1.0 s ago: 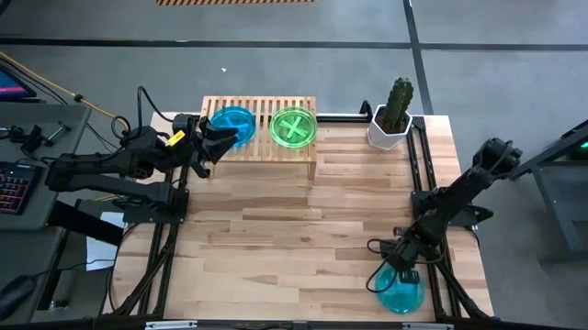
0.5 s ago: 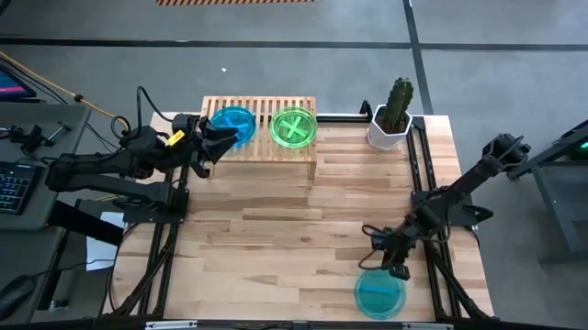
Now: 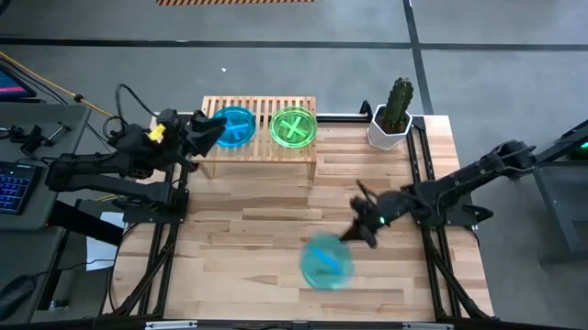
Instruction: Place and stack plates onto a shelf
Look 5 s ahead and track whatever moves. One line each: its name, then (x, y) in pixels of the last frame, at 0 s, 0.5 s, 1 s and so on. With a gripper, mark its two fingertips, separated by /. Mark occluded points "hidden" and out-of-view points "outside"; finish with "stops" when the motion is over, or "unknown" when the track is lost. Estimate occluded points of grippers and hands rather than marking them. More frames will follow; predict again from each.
translucent blue plate: (326, 262) (283, 201) (240, 140) (232, 125) stops
robot's left gripper: (229, 121)/(227, 128) (210, 108)/(205, 115) (211, 108)/(205, 115) (211, 108)/(205, 115) (211, 108)/(205, 115) (213, 111)/(207, 118) (236, 129)/(235, 137) (250, 143)/(249, 151) (247, 157)/(247, 160) (233, 165)/(233, 165) (223, 170)/(223, 170)
robot's right gripper: (342, 244)/(342, 244) (293, 163)/(293, 163) (258, 115)/(258, 115) (255, 116)/(255, 116) (249, 114)/(252, 114) (260, 131)/(267, 125) (311, 161)/(315, 151) (335, 168)/(335, 158) stops

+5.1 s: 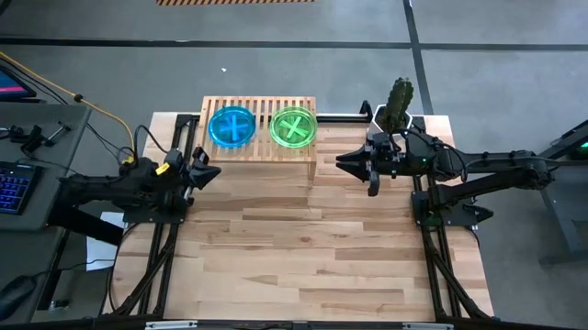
robot's left gripper: (222, 171)/(222, 171) (226, 175)/(226, 175) (231, 178)/(231, 178) (232, 179)/(232, 179) (232, 179)/(232, 179) (226, 176)/(226, 176) (232, 186)/(232, 186) stops
robot's right gripper: (337, 164)/(337, 160) (337, 164)/(337, 160) (340, 181)/(339, 177) (361, 198)/(360, 193) (377, 200)/(375, 196) (375, 204)/(373, 200) (372, 209)/(370, 205) stops

